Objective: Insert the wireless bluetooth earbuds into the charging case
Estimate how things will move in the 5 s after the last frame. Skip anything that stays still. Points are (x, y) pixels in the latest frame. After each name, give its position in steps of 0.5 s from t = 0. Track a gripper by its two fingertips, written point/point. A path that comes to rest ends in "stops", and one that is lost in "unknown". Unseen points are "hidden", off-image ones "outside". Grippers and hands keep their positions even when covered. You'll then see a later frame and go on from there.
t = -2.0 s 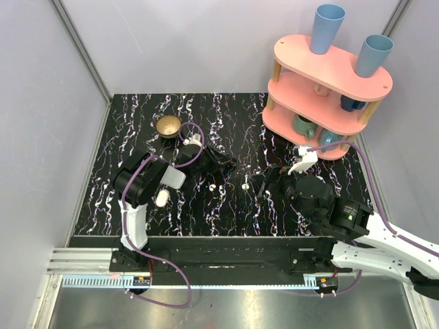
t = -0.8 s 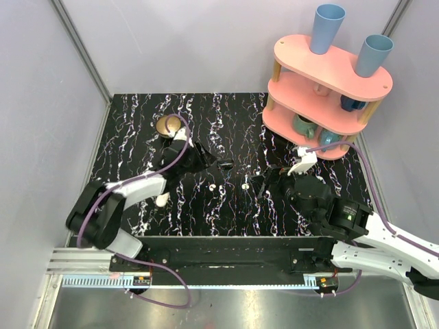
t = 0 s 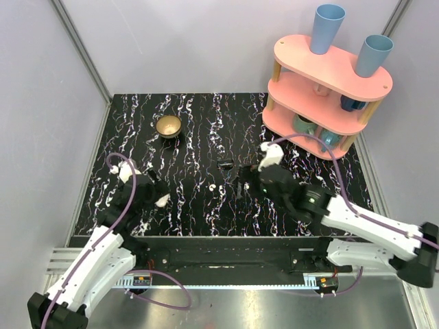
white charging case: (163, 198) (163, 198) (163, 198) (163, 198) (163, 198) (163, 199) (186, 205) (215, 211) (235, 214) (235, 214) hidden
left gripper: (168, 191)/(152, 171) (147, 188)/(137, 173) (139, 192)/(130, 177) (138, 195)/(130, 180) (140, 196)/(132, 181) (141, 197)/(134, 182) (142, 196)/(134, 181) (143, 196)/(137, 181) stops
right gripper: (237, 198)/(234, 180) (192, 181)/(193, 162) (173, 182)/(171, 164) (158, 195)/(169, 191) (154, 198)/(169, 199) (156, 197)/(170, 199) (178, 204)/(192, 205) (207, 208)/(222, 212) (225, 209)/(243, 215) (223, 208)/(242, 213) (216, 217)/(234, 219)

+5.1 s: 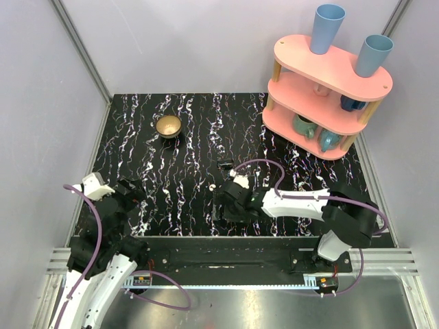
white charging case: hidden (231, 211) (230, 211) (229, 211) (228, 211) (228, 209) (225, 204) (216, 189) (215, 176) stops
left gripper: (145, 196)/(140, 180) (147, 196)/(142, 180) (150, 196)/(145, 180) (153, 196)/(150, 180) (154, 196)/(151, 180) (154, 196)/(152, 180) (156, 197)/(156, 180) (174, 193)/(181, 178) (199, 187)/(197, 175) (210, 184)/(204, 174) (214, 183)/(210, 174)
right gripper: (215, 219)/(232, 220) (218, 220)/(219, 210) (228, 220)/(221, 203) (232, 219)/(230, 204) (233, 219)/(231, 204) (232, 214)/(230, 203) (228, 209)/(227, 198) (220, 196)/(219, 184) (218, 183)/(218, 171) (218, 180)/(219, 168) (218, 180)/(219, 167)

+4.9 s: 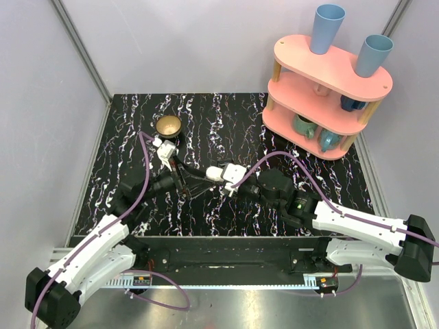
white charging case: (215, 173) (215, 174) (214, 175) (212, 175) (208, 176) (190, 173) (185, 175) stops
left gripper: (214, 183)/(209, 174) (216, 181)/(212, 174) (217, 181)/(213, 175) (217, 182)/(213, 175) (212, 182)/(209, 176) (195, 180)/(192, 173) (190, 183)/(187, 175) (193, 187)/(189, 179) (195, 189)/(190, 182) (193, 189)/(189, 181) (193, 186)/(189, 179)
right gripper: (218, 180)/(219, 167) (218, 181)/(219, 167) (218, 182)/(218, 166) (217, 184)/(218, 165) (216, 188)/(218, 164) (210, 172)/(227, 149) (191, 181)/(207, 168) (190, 181)/(201, 171) (192, 178)/(187, 171) (189, 175)/(181, 166) (189, 175)/(183, 166)

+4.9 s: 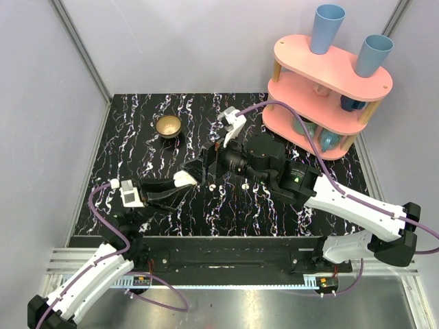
right gripper: (189, 174)/(181, 166) (185, 180)/(195, 169) (182, 180)/(192, 171) (185, 178)/(193, 171) (190, 175)/(193, 169) (200, 162)/(202, 158) (236, 145)/(236, 140) (251, 175)/(257, 165) (247, 181)/(252, 172) (246, 181)/(251, 174) (246, 183)/(250, 177)

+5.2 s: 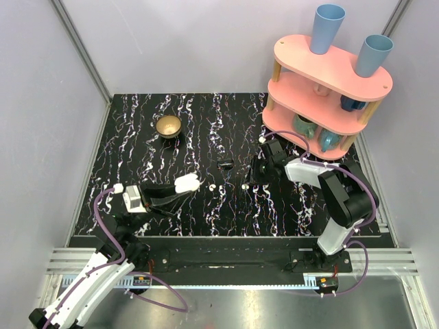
white earbud: (245, 186) (245, 186) (245, 187) (244, 187) (244, 188) (243, 188) (243, 188) (244, 190) (246, 192) (247, 193) (248, 195)
right gripper: (246, 184)/(250, 178) (246, 185)/(250, 180) (245, 185)/(249, 181) (244, 184)/(249, 184) (244, 185)/(249, 186) (243, 185)/(248, 187) (243, 185)/(248, 187) (248, 192)/(251, 189) (254, 198)/(255, 192) stops

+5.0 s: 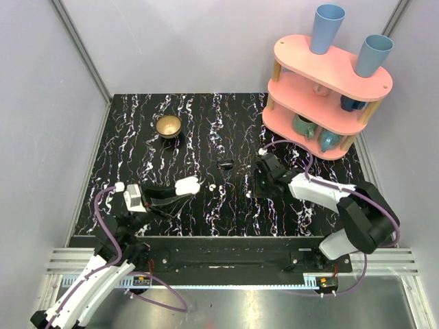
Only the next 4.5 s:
white charging case: (187, 186) (188, 186) (188, 186) (188, 186) (186, 182) (185, 176) (184, 169) (183, 167) (183, 165) (186, 165)
white earbud: (248, 195) (248, 195) (247, 195) (245, 194) (239, 176) (223, 159) (205, 149) (195, 159) (196, 165) (197, 165)
left gripper: (193, 194)/(189, 188) (194, 194)/(190, 188) (194, 194)/(190, 188) (195, 194)/(190, 188) (193, 189)/(188, 183) (190, 183)/(185, 177) (188, 177)/(182, 171) (186, 175)/(180, 169) stops
right gripper: (252, 197)/(252, 191) (252, 196)/(252, 191) (250, 196)/(250, 191) (248, 195)/(247, 191) (241, 176)/(240, 173) (226, 159)/(224, 155) (208, 149)/(206, 145) (198, 159)/(197, 155) (199, 165)/(198, 162) (200, 164)/(198, 162)

